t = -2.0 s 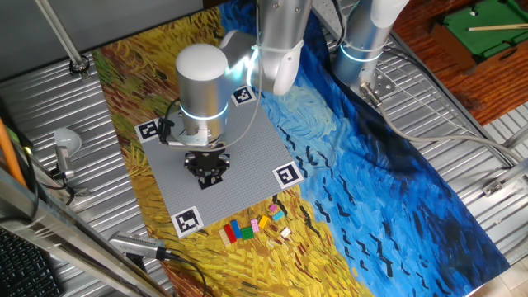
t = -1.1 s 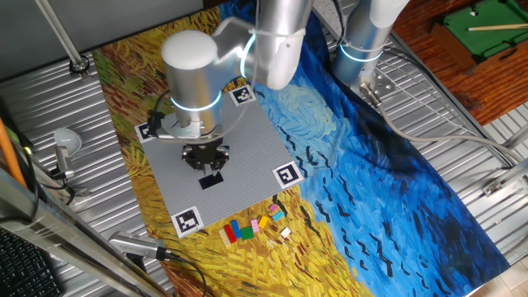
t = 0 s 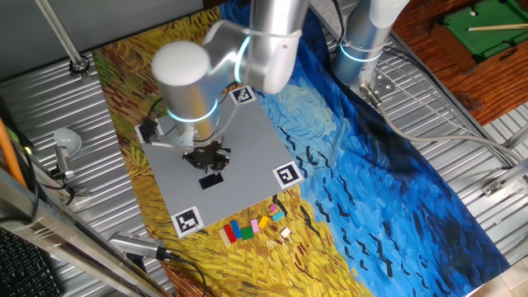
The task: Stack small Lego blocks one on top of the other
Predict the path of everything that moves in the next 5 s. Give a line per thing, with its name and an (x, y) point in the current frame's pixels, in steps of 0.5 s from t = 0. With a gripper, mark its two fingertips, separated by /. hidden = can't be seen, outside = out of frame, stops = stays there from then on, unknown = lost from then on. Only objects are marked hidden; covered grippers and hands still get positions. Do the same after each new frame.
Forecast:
gripper: (215, 172)/(208, 172) (214, 173)/(207, 171) (214, 175)/(207, 173) (210, 185)/(204, 183) (211, 184)/(205, 182) (214, 183)/(207, 181) stops

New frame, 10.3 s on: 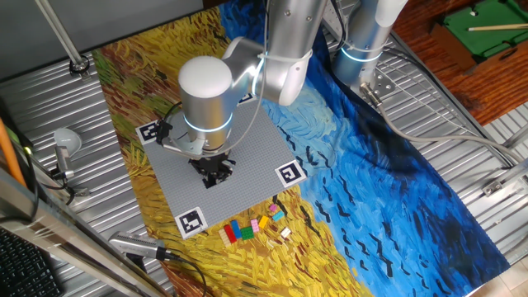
gripper: (217, 181)/(210, 179) (217, 181)/(210, 179) (217, 181)/(210, 179) (219, 181)/(213, 179) (220, 179)/(214, 177) (220, 179)/(214, 177) (220, 178)/(213, 177) (222, 179)/(215, 177) (226, 177)/(220, 175) stops

